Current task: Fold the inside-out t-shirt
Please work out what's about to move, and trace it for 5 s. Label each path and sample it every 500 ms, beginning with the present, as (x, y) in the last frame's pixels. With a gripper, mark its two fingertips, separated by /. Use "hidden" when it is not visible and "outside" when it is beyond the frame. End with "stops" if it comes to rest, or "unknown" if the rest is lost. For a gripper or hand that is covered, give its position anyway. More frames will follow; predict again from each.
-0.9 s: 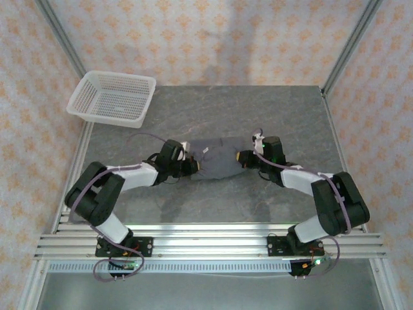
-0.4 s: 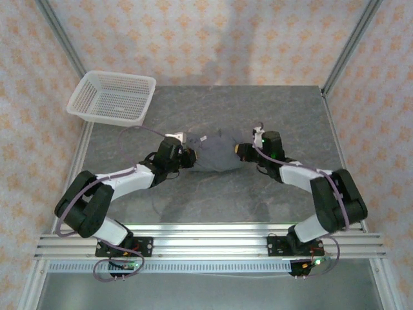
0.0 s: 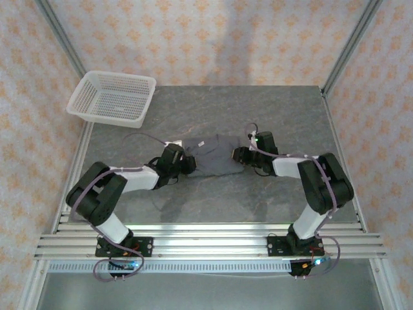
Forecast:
grey t-shirt: (215, 156) (215, 156) (215, 156) (215, 156) (215, 156) (214, 156) (214, 156) (215, 156) (222, 153) (241, 147) (260, 140)
robot's left gripper: (185, 162)/(193, 161) (186, 142)/(195, 141) (188, 138)/(188, 138) (181, 137)/(187, 135) (185, 142)/(186, 142) (188, 129)/(188, 129) (183, 132)/(190, 129) (180, 146)/(187, 142) (213, 156)/(219, 153) (249, 150)/(262, 148) (219, 130)/(235, 134)
robot's right gripper: (234, 154)/(239, 155) (232, 142)/(238, 143) (229, 152)/(234, 153) (228, 153)/(234, 154) (228, 154)/(235, 154) (229, 155)/(235, 155) (230, 154)/(238, 155) (246, 145)/(256, 150) (262, 153)/(271, 163) (275, 154)/(281, 167) (265, 154)/(268, 163)

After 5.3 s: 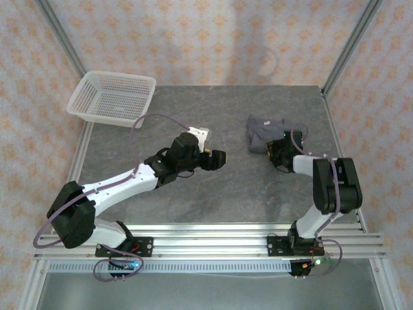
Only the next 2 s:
grey t-shirt: (273, 136) (287, 110) (292, 103) (295, 101) (297, 99)
robot's left gripper: (210, 151)/(225, 154) (205, 152)/(221, 156) (177, 153)/(199, 156) (133, 155)/(159, 156) (113, 160)/(137, 156)
robot's right gripper: (268, 145)/(269, 150) (281, 121)/(281, 124) (291, 105)/(293, 111) (300, 106)/(311, 121) (285, 146)/(305, 155)

